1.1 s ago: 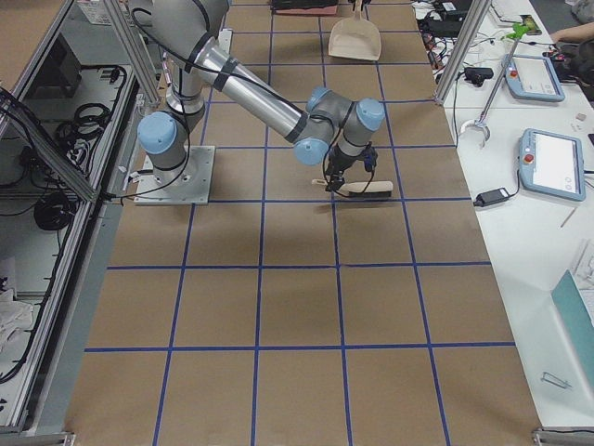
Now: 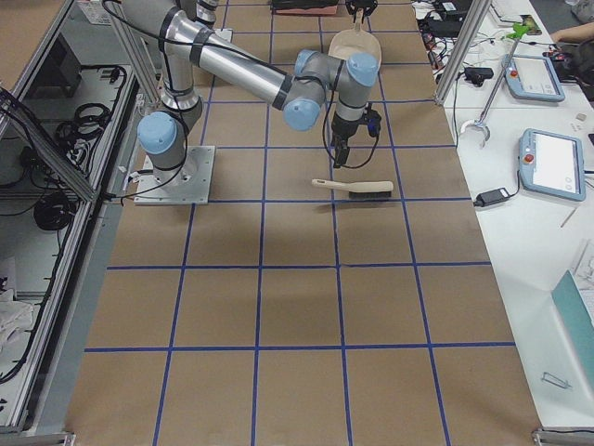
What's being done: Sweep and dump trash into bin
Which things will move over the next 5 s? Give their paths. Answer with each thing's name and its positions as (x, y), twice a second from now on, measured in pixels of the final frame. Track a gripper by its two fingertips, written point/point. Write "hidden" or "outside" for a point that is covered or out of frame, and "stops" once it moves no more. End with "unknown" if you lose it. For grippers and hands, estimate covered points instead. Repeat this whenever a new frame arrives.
robot's left gripper: (362, 23)/(355, 23) (362, 27)/(355, 27) (362, 30)/(355, 29) (362, 30)/(355, 30) (369, 24)/(350, 23) (369, 8)/(350, 13) outside/(347, 6) outside outside outside outside
robot's right gripper: (334, 148)/(335, 169) (329, 102)/(331, 120) (321, 77)/(324, 94) (318, 71)/(321, 88) (316, 70)/(319, 87) (311, 63)/(314, 82) stops

